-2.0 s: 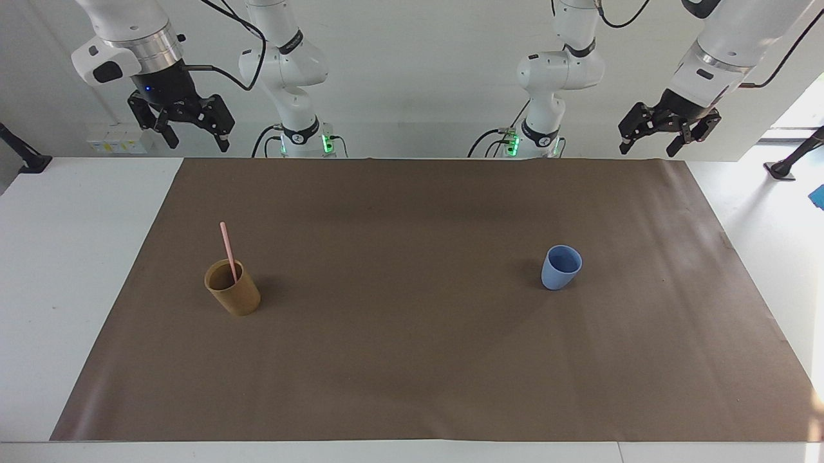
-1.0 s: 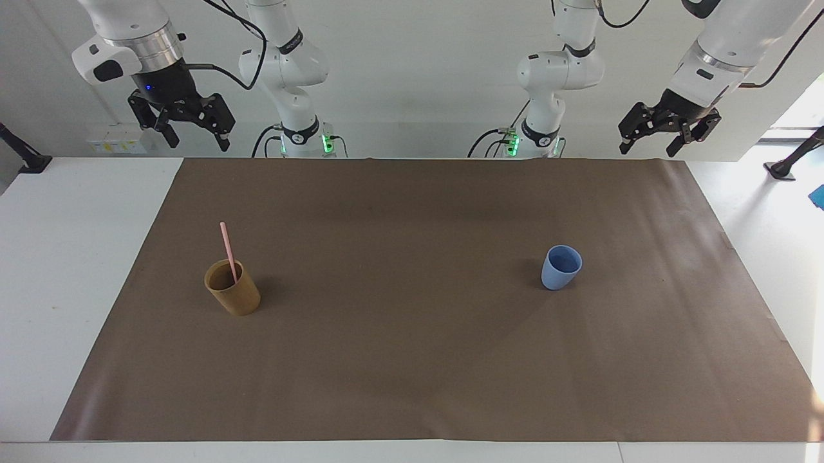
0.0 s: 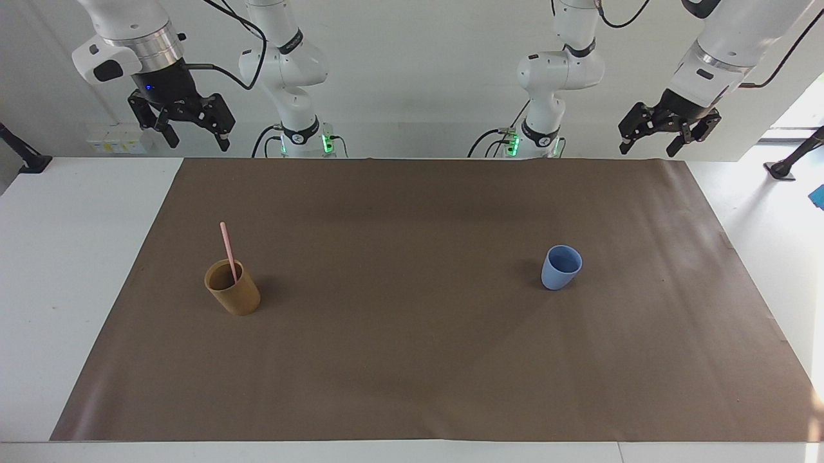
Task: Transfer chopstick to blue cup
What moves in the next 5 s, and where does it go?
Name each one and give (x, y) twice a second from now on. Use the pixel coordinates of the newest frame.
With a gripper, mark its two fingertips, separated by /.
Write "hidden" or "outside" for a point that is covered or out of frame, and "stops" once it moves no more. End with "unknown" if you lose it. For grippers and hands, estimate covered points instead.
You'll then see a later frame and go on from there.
pink chopstick: (232, 265) (232, 265) (232, 265) (232, 265) (232, 265) (232, 265) (232, 265) (232, 265) (231, 265) (224, 264) (208, 244)
robot's left gripper: (627, 150)/(670, 152) (627, 150)/(670, 152) (627, 150)/(670, 152) (627, 150)/(670, 152) (627, 150)/(670, 152) (627, 150)/(670, 152) (626, 150)/(670, 152) (627, 156)/(671, 158) (601, 220)/(639, 217) (572, 257)/(607, 254) (564, 268)/(590, 266)
robot's right gripper: (177, 144)/(224, 147) (177, 144)/(224, 147) (177, 143)/(224, 147) (174, 136)/(220, 140) (176, 139)/(222, 143) (184, 166)/(229, 170) (202, 198)/(244, 200) (205, 218)/(244, 220) (215, 229)/(233, 230) (219, 230)/(223, 230) (202, 199)/(206, 199)

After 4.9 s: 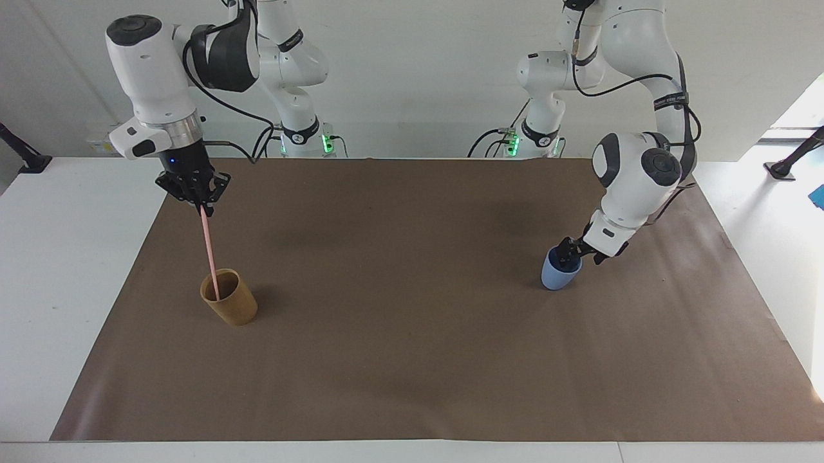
pink chopstick: (210, 253) (202, 221) (174, 206) (177, 197) (225, 194) (271, 197) (305, 195) (329, 195) (372, 209) (386, 228) (385, 240)
blue cup: (560, 268) (560, 267) (522, 250) (443, 230) (406, 240) (398, 251) stops
robot's left gripper: (564, 266)/(597, 263) (574, 269)/(578, 268) (550, 252)/(552, 252) (453, 225)/(455, 225) (418, 239)/(420, 239) (410, 250)/(412, 250) (401, 253)/(419, 252) (421, 244)/(459, 239) (521, 235)/(561, 231) (588, 214)/(631, 217) (620, 177)/(666, 183)
robot's right gripper: (204, 212)/(208, 212) (193, 175)/(198, 175) (165, 157)/(169, 157) (163, 153)/(167, 154) (216, 152)/(219, 153) (273, 158)/(275, 159) (299, 154)/(300, 156) (313, 149)/(314, 151) (369, 167)/(370, 170) (384, 195)/(385, 197) (380, 204)/(386, 216)

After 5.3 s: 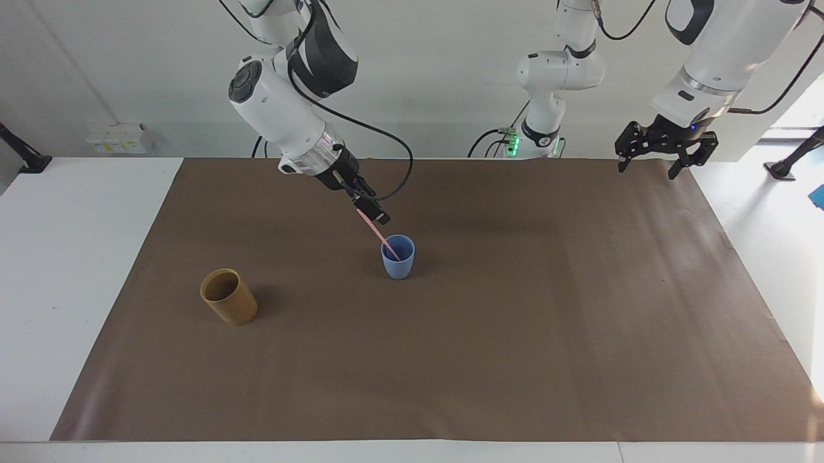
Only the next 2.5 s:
robot's right gripper: (373, 199)/(386, 220) (300, 217)/(326, 234) (213, 204)/(250, 215) (170, 173)/(213, 182) (169, 167)/(215, 173) (190, 161)/(237, 166)

